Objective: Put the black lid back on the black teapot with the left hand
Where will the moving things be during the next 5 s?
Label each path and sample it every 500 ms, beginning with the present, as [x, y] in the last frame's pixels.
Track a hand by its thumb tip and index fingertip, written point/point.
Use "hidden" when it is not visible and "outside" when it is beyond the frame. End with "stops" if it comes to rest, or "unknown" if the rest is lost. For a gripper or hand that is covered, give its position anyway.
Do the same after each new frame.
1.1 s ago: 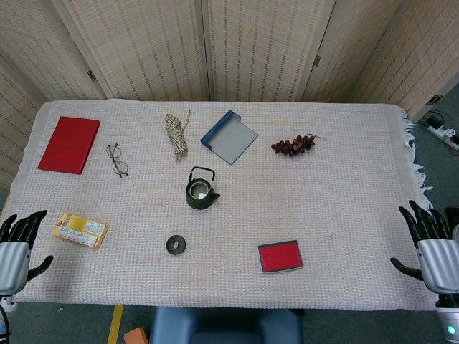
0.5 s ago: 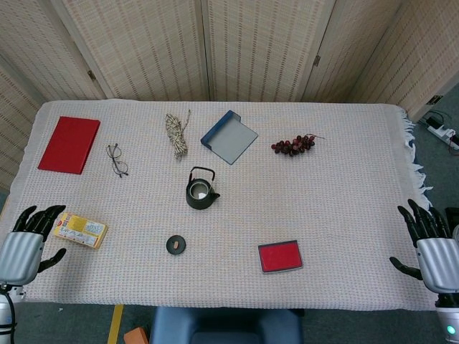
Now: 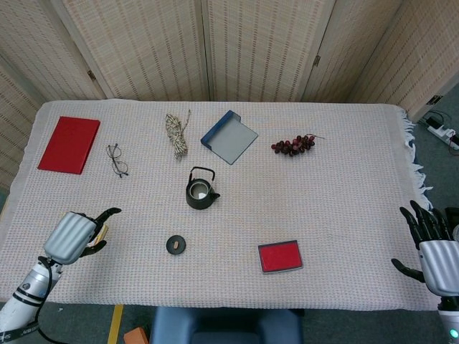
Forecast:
black teapot lid: [176, 245] [176, 245] [176, 245] [176, 245] [176, 245] [176, 245] [173, 237] [173, 214] [184, 194] [199, 188] [199, 189]
left robot hand: [105, 242]/[120, 210] [144, 246]/[166, 220] [158, 252]/[181, 229] [167, 254]/[186, 233] [170, 252]/[184, 235] [173, 249]/[180, 239] [170, 241]/[177, 231] [170, 219]/[177, 208] [180, 198]/[187, 188] [194, 192]/[201, 182] [193, 192]/[199, 182]
right robot hand: [392, 260]/[401, 208] [396, 261]/[406, 209] [399, 262]/[410, 209] [403, 262]/[415, 211] [407, 263]/[420, 211] [408, 264]/[423, 212] [409, 264]/[424, 212] [410, 265]/[425, 213] [412, 267]/[429, 215] [415, 269]/[433, 216] [417, 269]/[435, 217]

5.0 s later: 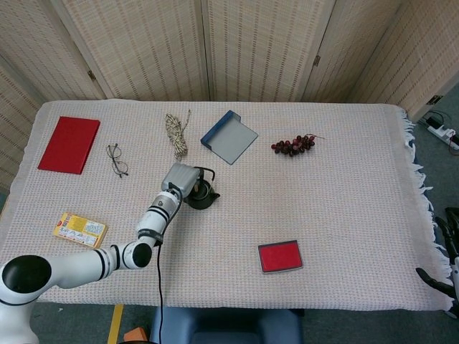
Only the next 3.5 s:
left robot hand: [193, 192]/[199, 182] [189, 202]/[206, 175] [184, 210]/[196, 187] [181, 216]/[197, 190] [180, 215]/[195, 189] [173, 213]/[188, 185] [162, 212]/[177, 186] [118, 197]/[123, 165]
right robot hand: [417, 269]/[435, 217] [417, 269]/[437, 218] [414, 269]/[433, 217] [413, 270]/[431, 218] [414, 270]/[433, 219] [413, 270]/[433, 219] [413, 270]/[432, 218] [411, 267]/[426, 212]

